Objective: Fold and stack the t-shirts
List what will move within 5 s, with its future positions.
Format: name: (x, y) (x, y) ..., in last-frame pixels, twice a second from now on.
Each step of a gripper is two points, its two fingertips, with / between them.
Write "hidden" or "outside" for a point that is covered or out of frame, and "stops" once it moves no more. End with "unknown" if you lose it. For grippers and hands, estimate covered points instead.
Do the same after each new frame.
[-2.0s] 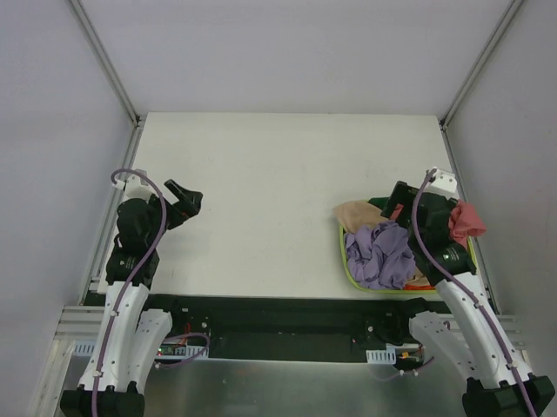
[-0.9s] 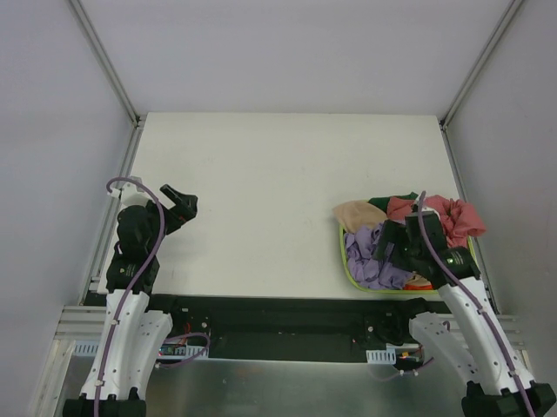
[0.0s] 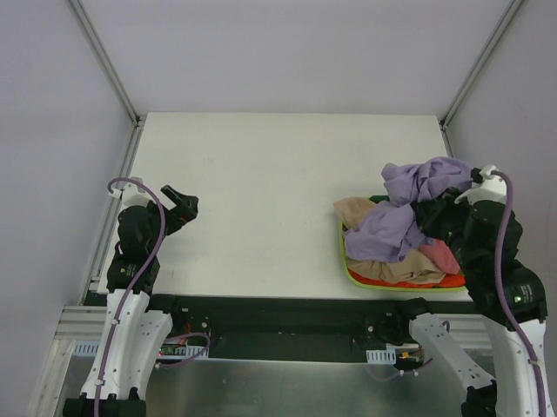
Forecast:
purple t-shirt: (406, 207) (383, 148) (263, 155) (268, 203) (268, 203) (264, 202) (252, 203) (246, 204) (246, 203) (249, 191) (264, 172)
robot's left gripper: (170, 211)/(194, 197) (184, 213)/(206, 200) (184, 218)/(206, 204) (189, 232)/(211, 214) (197, 250)/(221, 234) (216, 236)/(217, 235) (178, 226)/(179, 226) (176, 233)/(177, 232) (175, 230)/(176, 229) (165, 199)/(165, 199) (104, 154)/(105, 153)
robot's right gripper: (417, 202)/(421, 203) (383, 137)/(387, 137) (275, 129)/(279, 129) (310, 173)/(335, 173) (310, 175)/(336, 172) (314, 179)/(340, 174) (291, 206)/(313, 192) (270, 217)/(288, 204) (291, 204)/(292, 204) (329, 175)/(329, 175) (389, 120)/(389, 120)

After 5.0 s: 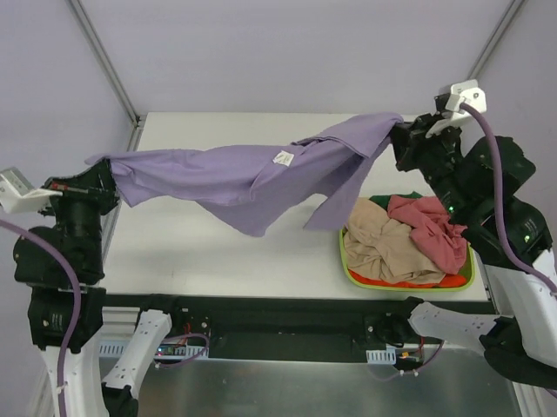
purple t-shirt: (264, 174) (265, 142) (237, 124) (247, 148) (258, 173) (265, 189) (265, 189) (261, 193) (258, 201) (258, 202) (250, 202)
robot's left gripper: (104, 158)/(105, 157) (123, 41)/(124, 41) (113, 113)/(113, 113) (136, 215)/(159, 191) (197, 204)/(218, 186) (203, 220)/(223, 203) (198, 222)/(218, 205) (193, 224)/(213, 205) (181, 226)/(201, 206) (177, 225)/(198, 206) (173, 215)/(194, 197)
robot's right gripper: (388, 122)/(388, 122) (340, 57)/(340, 57) (332, 114)/(332, 114) (305, 223)/(327, 207) (268, 208)/(291, 195) (271, 213)/(286, 204) (287, 208)/(287, 208) (292, 233)/(292, 233) (303, 288)/(312, 279) (278, 273)/(297, 254) (262, 267)/(281, 251)

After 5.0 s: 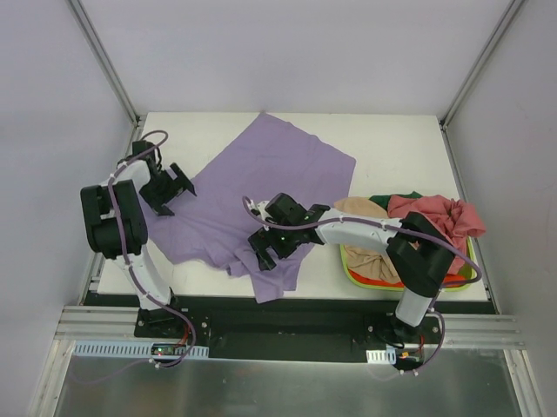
purple t-shirt: (250, 202) (246, 195) (243, 189) (241, 189) (237, 192) (232, 197) (231, 201) (230, 197) (223, 193) stops
robot's left gripper: (172, 213)/(194, 195) (183, 161)/(200, 144) (185, 152)/(207, 138) (195, 226)/(217, 209) (163, 240)/(183, 218) (165, 203)/(188, 183) (184, 209)/(208, 193) (182, 190)/(204, 175) (173, 176)/(195, 161) (173, 193)/(198, 175) (175, 231)/(200, 213)
robot's right gripper: (261, 269)/(280, 252) (244, 281)/(259, 264) (269, 220)/(291, 211) (282, 198)/(305, 195) (286, 201)/(310, 199) (282, 224)/(306, 222) (279, 218)/(305, 214) (293, 199)/(318, 199) (288, 192)/(313, 193) (282, 220)/(304, 205) (291, 251)/(301, 233)

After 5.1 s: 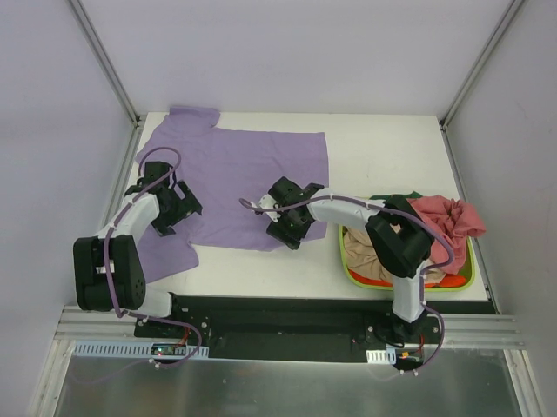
robot's left gripper: (174, 230)/(199, 213) (171, 232)/(196, 215) (168, 231)/(194, 215) (168, 233)/(194, 217) (169, 234)/(195, 218) (171, 234)/(196, 218) (171, 235)/(196, 219) (172, 235)/(197, 219) (167, 234)/(193, 217) (163, 239)/(187, 219) (163, 239)/(186, 218)
robot's right gripper: (292, 247)/(300, 232) (299, 232)/(299, 232) (289, 189)/(297, 175) (294, 188)/(320, 177) (289, 191)/(312, 195) (285, 189)/(306, 195) (290, 191)/(297, 194) (296, 195)/(296, 195) (311, 221)/(311, 221) (324, 244)/(324, 244) (307, 246)/(332, 240)

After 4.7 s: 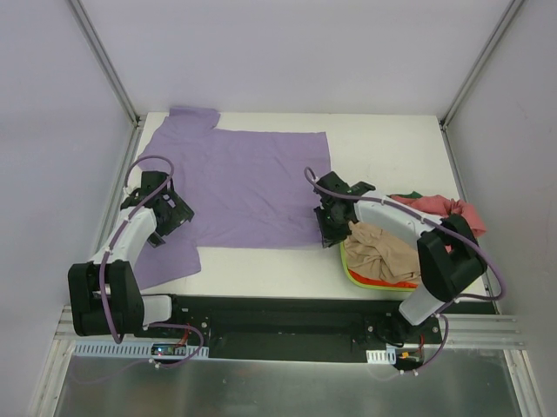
robot's left gripper: (163, 240)/(187, 220) (162, 236)/(185, 215) (157, 253)/(176, 230) (156, 256)/(175, 232) (151, 200)/(170, 177) (163, 175)/(182, 157) (169, 167)/(186, 148) (169, 168)/(187, 149) (164, 257)/(182, 231) (166, 285)/(178, 258) (165, 285)/(172, 265)
robot's right gripper: (324, 246)/(328, 245) (296, 238)/(322, 232) (290, 243)/(314, 238) (296, 248)/(321, 244) (282, 192)/(306, 191) (301, 175)/(325, 177) (310, 171)/(332, 176) (314, 168)/(337, 171) (319, 178)/(346, 170) (320, 191)/(347, 183) (319, 193)/(345, 186)

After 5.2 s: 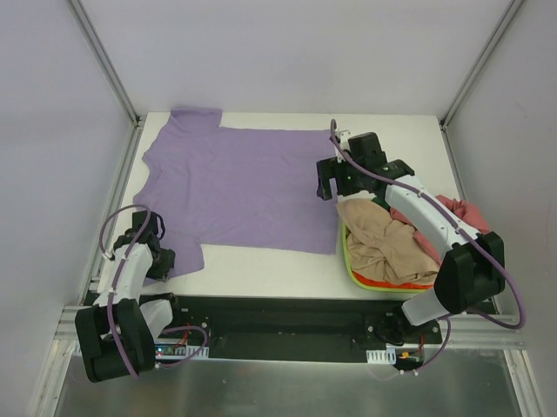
purple t-shirt: (230, 189) (230, 189) (230, 189) (230, 191) (230, 193) (230, 196) (234, 205) (237, 197) (238, 190) (238, 186) (238, 183)
robot's left gripper: (166, 277)/(170, 267) (166, 261)/(166, 260) (166, 260)/(166, 259) (166, 259)/(167, 258) (165, 256)/(165, 255) (157, 270)/(157, 269) (153, 263)/(153, 263) (163, 225)/(163, 224) (170, 192)/(170, 192) (178, 165)/(178, 164) (182, 158)/(182, 158)
robot's right gripper: (318, 194)/(344, 186) (299, 238)/(321, 220) (314, 260)/(326, 246) (320, 256)/(328, 247) (323, 249)/(324, 248) (318, 266)/(318, 266) (322, 278)/(322, 278) (318, 254)/(318, 254) (322, 233)/(322, 233) (324, 222)/(324, 222) (328, 214)/(329, 214)

